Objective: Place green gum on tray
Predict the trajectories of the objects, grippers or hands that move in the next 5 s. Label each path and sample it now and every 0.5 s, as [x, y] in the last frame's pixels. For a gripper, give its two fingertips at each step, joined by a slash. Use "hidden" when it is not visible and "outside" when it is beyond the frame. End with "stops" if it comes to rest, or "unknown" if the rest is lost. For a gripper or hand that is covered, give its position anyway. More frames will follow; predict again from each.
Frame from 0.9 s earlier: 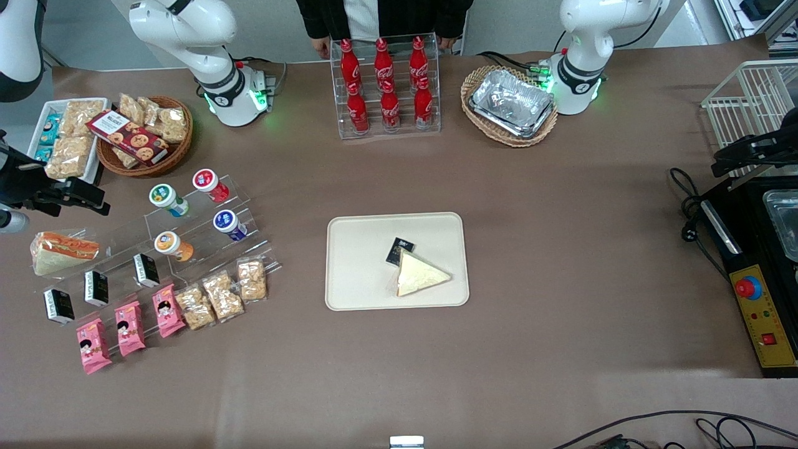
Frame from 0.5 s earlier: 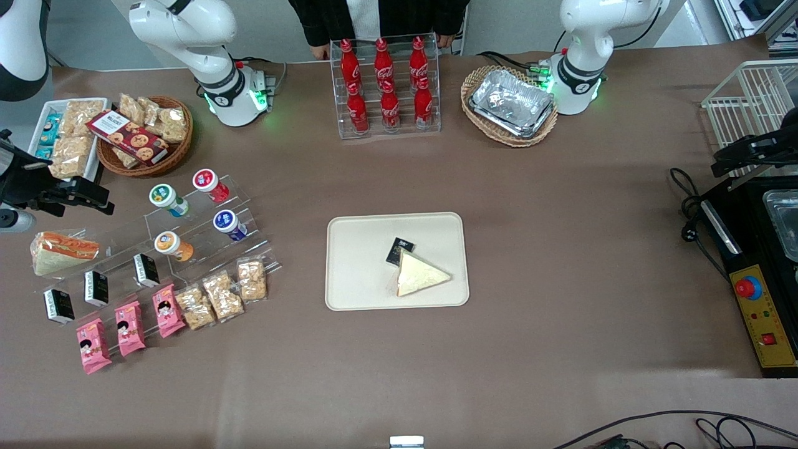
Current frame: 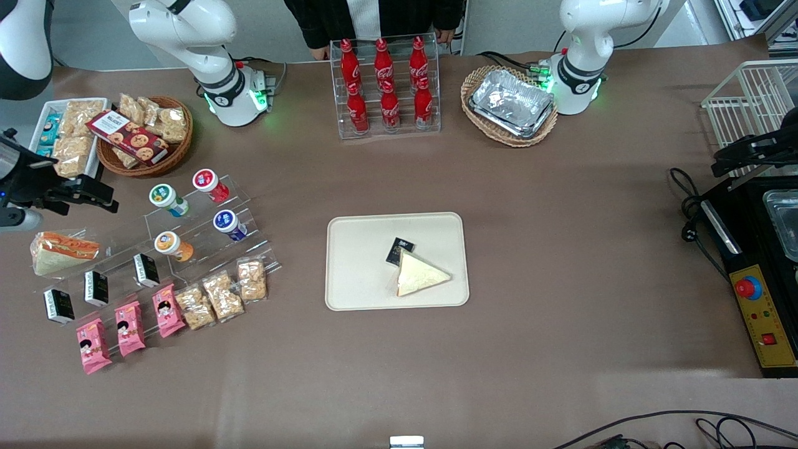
green gum bottle: [168, 200] [168, 200] [168, 200] [168, 200] [168, 200] [168, 200] [168, 200] [168, 200] [167, 191] [165, 174] [163, 158]
black robot gripper: [117, 207]/[112, 191] [129, 182]/[124, 166] [136, 162]/[131, 146] [135, 158]/[130, 143] [152, 179]/[147, 164] [174, 197]/[171, 182] [182, 200]/[180, 186] [181, 201]/[180, 188] [177, 191]/[176, 178] [173, 172]/[172, 157] [169, 152]/[167, 137]

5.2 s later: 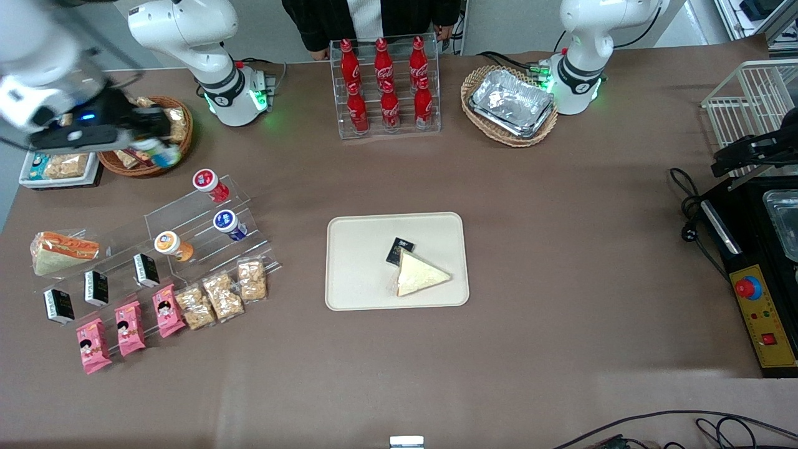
green gum bottle: [162, 152] [267, 163] hidden hidden hidden hidden hidden [347, 238] stops
black robot gripper: [167, 146]/[166, 130] [278, 164]/[278, 150] [345, 197]/[347, 184] [362, 218]/[365, 206] [359, 230]/[362, 218] [356, 241]/[359, 229] [359, 242]/[362, 229] [339, 239]/[339, 225] [248, 217]/[245, 202] [166, 201]/[165, 185] [92, 189]/[95, 171]

